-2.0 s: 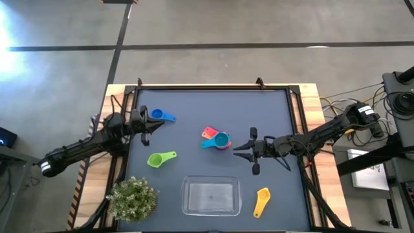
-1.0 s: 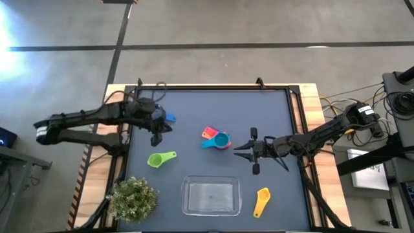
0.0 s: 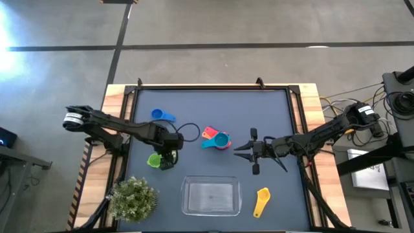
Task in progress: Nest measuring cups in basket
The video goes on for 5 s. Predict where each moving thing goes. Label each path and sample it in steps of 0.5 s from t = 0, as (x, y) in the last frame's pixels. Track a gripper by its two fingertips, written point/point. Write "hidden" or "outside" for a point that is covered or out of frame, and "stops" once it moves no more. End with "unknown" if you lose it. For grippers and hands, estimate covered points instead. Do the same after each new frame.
green measuring cup: (160, 159) (160, 159) (160, 159) (158, 158) (164, 152) (178, 122) (189, 112) (193, 114) (195, 117) hidden hidden
robot's left gripper: (170, 153)/(171, 160) (170, 153)/(171, 160) (169, 152)/(170, 159) (168, 153)/(169, 159) (174, 147)/(175, 152) (187, 115)/(189, 119) (196, 106)/(199, 110) (198, 108)/(202, 115) (194, 106)/(193, 114) (203, 109)/(198, 115) (202, 113)/(197, 118)

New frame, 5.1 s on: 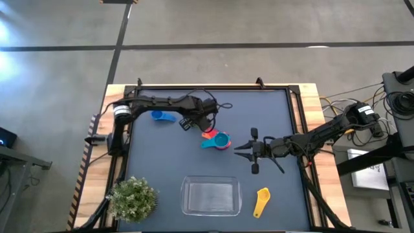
green measuring cup: hidden hidden (194, 123) (193, 125) (194, 125) (195, 125) (195, 124) (196, 123) (194, 125) (191, 127) (187, 130)
robot's left gripper: (202, 115)/(197, 119) (200, 117)/(197, 120) (197, 116)/(197, 117) (197, 120)/(198, 121) (194, 114)/(195, 123) (187, 118)/(187, 129) (188, 120)/(188, 130) (188, 121)/(188, 128) (190, 119)/(190, 122) (193, 122)/(193, 122) (184, 126)/(184, 130)

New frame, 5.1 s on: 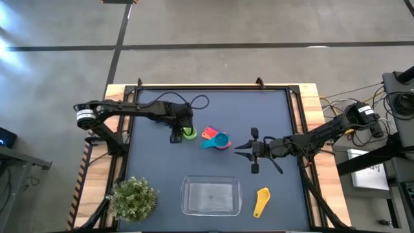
green measuring cup: (186, 131) (186, 131) (186, 132) (191, 131) (196, 129) (205, 130) (216, 135) (217, 137) stops
robot's left gripper: (184, 125)/(183, 132) (183, 123)/(181, 133) (185, 125)/(183, 134) (184, 126)/(183, 130) (182, 124)/(182, 124) (195, 124)/(195, 124) (206, 130)/(206, 130) (207, 131)/(207, 131) (208, 135)/(209, 140) (209, 136)/(210, 143) (187, 116)/(191, 122)
robot's right gripper: (235, 152)/(235, 149) (235, 152)/(235, 149) (235, 152)/(235, 149) (235, 151)/(235, 149) (235, 149)/(235, 146) (235, 147)/(236, 144) (239, 144)/(239, 142) stops

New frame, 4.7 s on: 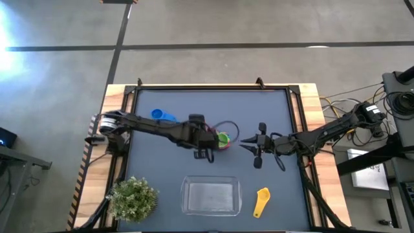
robot's left gripper: (204, 129)/(204, 137) (173, 109)/(178, 114) (161, 109)/(167, 112) (158, 114)/(163, 117) (160, 119)/(164, 121) (158, 121)/(160, 123) (167, 119)/(167, 119) (176, 119)/(177, 119) (166, 111)/(169, 112) (170, 106)/(174, 108) (178, 114)/(181, 116)

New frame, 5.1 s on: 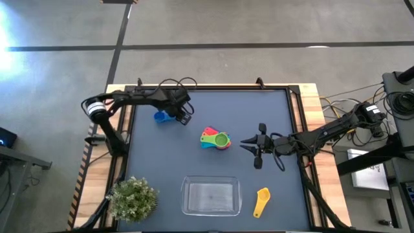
blue measuring cup: (164, 116) hidden hidden hidden hidden hidden (211, 127) (215, 130) (219, 133) stops
robot's left gripper: (178, 115)/(181, 117) (173, 119)/(175, 122) (160, 122)/(163, 125) (162, 120)/(165, 122) (163, 121)/(163, 121) (179, 114)/(179, 114) (206, 131)/(206, 131) (210, 133)/(210, 133) (212, 133)/(212, 133) (213, 134)/(213, 134) (212, 130)/(211, 132)
robot's right gripper: (240, 145)/(241, 143) (240, 145)/(241, 142) (240, 145)/(241, 142) (240, 145)/(241, 143) (240, 145)/(241, 142) (241, 145)/(241, 143) (240, 145)/(241, 142) (238, 146)/(239, 142) (232, 142)/(233, 137) (224, 142)/(225, 138) (224, 140)/(224, 140)

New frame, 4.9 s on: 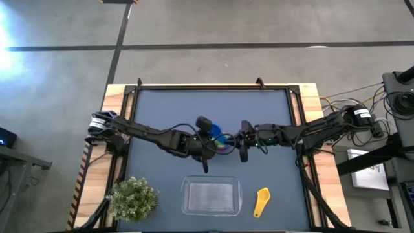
blue measuring cup: (218, 134) (221, 131) (229, 129) (230, 131) (228, 134) (220, 141) (212, 144) (210, 144) (213, 144) (215, 142) (216, 140)
robot's left gripper: (213, 133)/(213, 134) (203, 121)/(205, 132) (216, 137)/(217, 148) (231, 137)/(232, 147) (232, 142)/(233, 142) (220, 141)/(220, 141) (207, 157)/(207, 157) (208, 152)/(208, 152) stops
robot's right gripper: (224, 141)/(224, 141) (225, 137)/(225, 137) (240, 135)/(240, 135) (230, 141)/(230, 141) (230, 142)/(230, 142) (233, 139)/(234, 135) (238, 140)/(238, 133) (237, 141)/(237, 135) (229, 151)/(228, 144) (220, 144)/(219, 140) (219, 142)/(219, 142)

